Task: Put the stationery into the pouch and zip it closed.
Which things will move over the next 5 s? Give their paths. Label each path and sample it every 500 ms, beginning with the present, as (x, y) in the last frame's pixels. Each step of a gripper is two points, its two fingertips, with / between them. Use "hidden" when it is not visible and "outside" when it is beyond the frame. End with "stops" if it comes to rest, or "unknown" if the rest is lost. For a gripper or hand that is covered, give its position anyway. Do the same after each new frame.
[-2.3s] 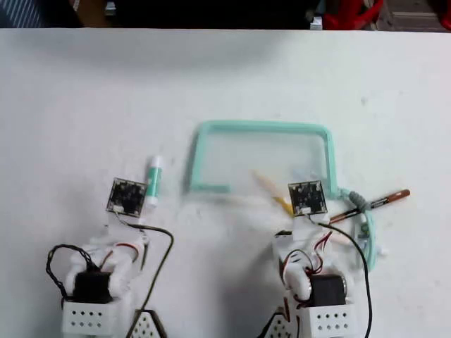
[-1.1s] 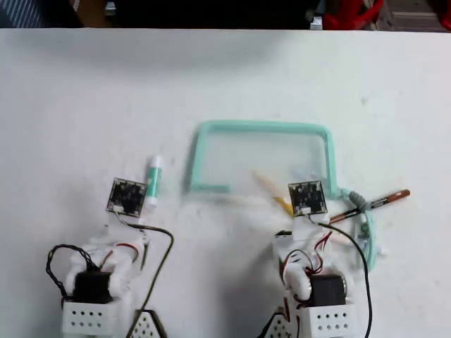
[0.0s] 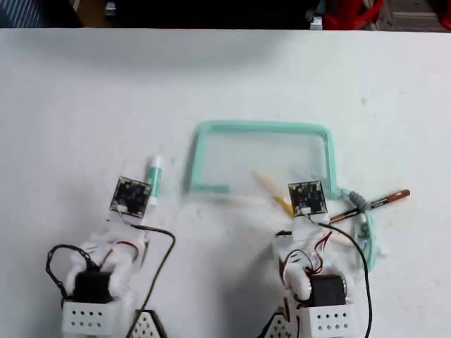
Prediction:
left gripper: (123, 225)/(130, 226) (116, 188)/(121, 189) (138, 166)/(141, 168) (146, 159)/(149, 161) (146, 161)/(149, 162) (143, 160)/(146, 162) (146, 161)/(149, 163) (148, 164)/(154, 167) (147, 167)/(160, 171) (148, 168)/(166, 173) (149, 169)/(162, 173)
right gripper: (291, 228)/(299, 227) (290, 213)/(298, 212) (290, 218)/(298, 216) (283, 210)/(294, 208) (274, 175)/(298, 170) (271, 164)/(302, 157) (267, 174)/(282, 170) (264, 177)/(270, 175) (264, 177)/(281, 169) (264, 177)/(286, 167) (264, 177)/(283, 169)

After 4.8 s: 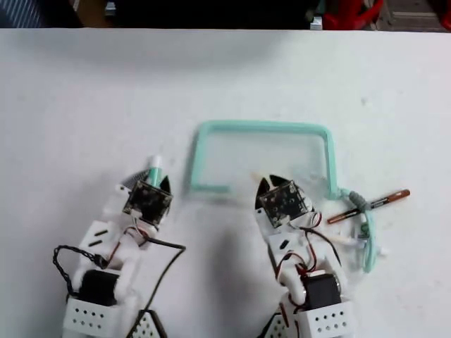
left gripper: (149, 169)/(168, 175) (149, 169)/(152, 170) (148, 170)/(157, 172) (148, 171)/(162, 175) (148, 171)/(163, 175) (148, 171)/(163, 175) (158, 172)/(171, 178) (148, 169)/(162, 174) (140, 167)/(149, 169) (140, 167)/(148, 169) (140, 167)/(154, 170)
right gripper: (264, 177)/(270, 175) (264, 177)/(302, 161) (278, 171)/(303, 162) (291, 166)/(305, 162) (298, 166)/(310, 165) (303, 169)/(316, 167) (316, 175)/(332, 174) (314, 177)/(334, 177) (318, 178)/(338, 179) (329, 180)/(347, 184) (341, 182)/(359, 189)

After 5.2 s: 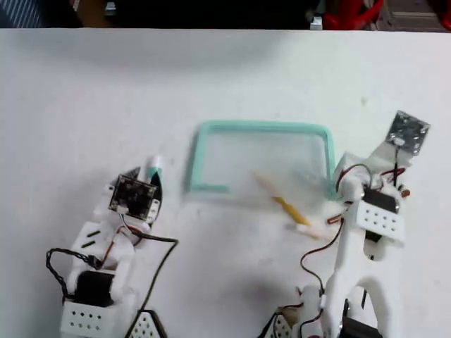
clear pouch with teal trim: (262, 163) (261, 162) (261, 162) (260, 162) (248, 144) (222, 142) (220, 151) (242, 184) (273, 183) (286, 182) (286, 182)
left gripper: (140, 167)/(156, 170) (140, 165)/(157, 169) (140, 164)/(157, 169) (140, 163)/(157, 168) (151, 171)/(182, 183) (148, 174)/(193, 196) (143, 170)/(187, 195) (124, 173)/(172, 192) (124, 174)/(172, 192) (133, 174)/(177, 190) (141, 179)/(179, 192)
right gripper: (346, 183)/(364, 192) (341, 185)/(355, 189) (336, 186)/(346, 186) (330, 187)/(338, 183) (313, 148)/(319, 145) (264, 133)/(269, 128) (235, 149)/(240, 144) (254, 134)/(260, 130) (241, 111)/(270, 95) (304, 131)/(336, 113) (371, 171)/(396, 155)

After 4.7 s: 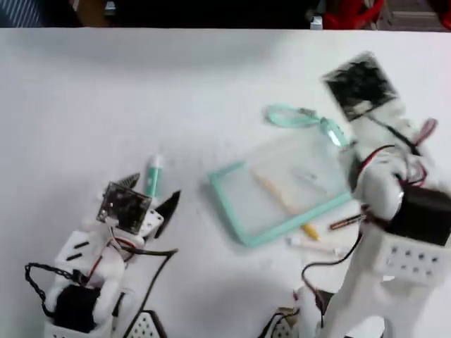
clear pouch with teal trim: (286, 182) (286, 182) (286, 182) (286, 182) (286, 182) (286, 182) (279, 188) (267, 197) (267, 198) (261, 202) (230, 225)
left gripper: (140, 173)/(180, 189) (142, 182)/(178, 194) (142, 183)/(173, 192) (142, 183)/(171, 194) (141, 184)/(168, 194) (141, 184)/(165, 194) stops
right gripper: (350, 150)/(377, 134) (386, 185)/(409, 169) (401, 200)/(418, 181) (396, 194)/(412, 175) (384, 170)/(401, 155) (373, 145)/(390, 136) (354, 140)/(369, 133) (329, 147)/(341, 139) (323, 143)/(337, 133) (323, 160)/(336, 151) (301, 183)/(311, 174)

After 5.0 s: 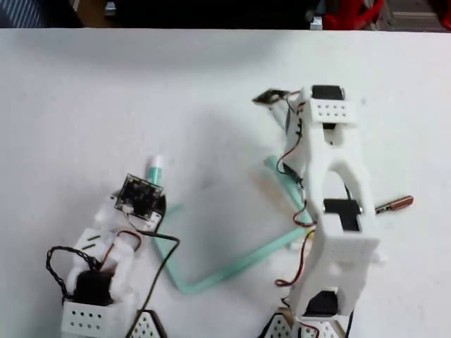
clear pouch with teal trim: (230, 225) (230, 225) (230, 225) (233, 221) (230, 210) (225, 210) (223, 212) (221, 212) (218, 212) (213, 213) (198, 216)
left gripper: (141, 184)/(164, 194) (141, 184)/(164, 194) (141, 184)/(164, 194) (141, 184)/(164, 194) (141, 186)/(164, 197) (138, 188)/(163, 198) (137, 189)/(163, 199) (130, 186)/(159, 198) (118, 180)/(154, 196) (111, 180)/(152, 201) (117, 199)/(163, 228)
right gripper: (301, 183)/(311, 174) (299, 156)/(318, 146) (290, 156)/(302, 151) (290, 142)/(298, 138) (271, 91)/(278, 88) (241, 92)/(248, 88) (227, 101)/(235, 97) (224, 105)/(231, 101) (218, 109)/(226, 105) (208, 112)/(216, 108) (176, 113)/(186, 108)

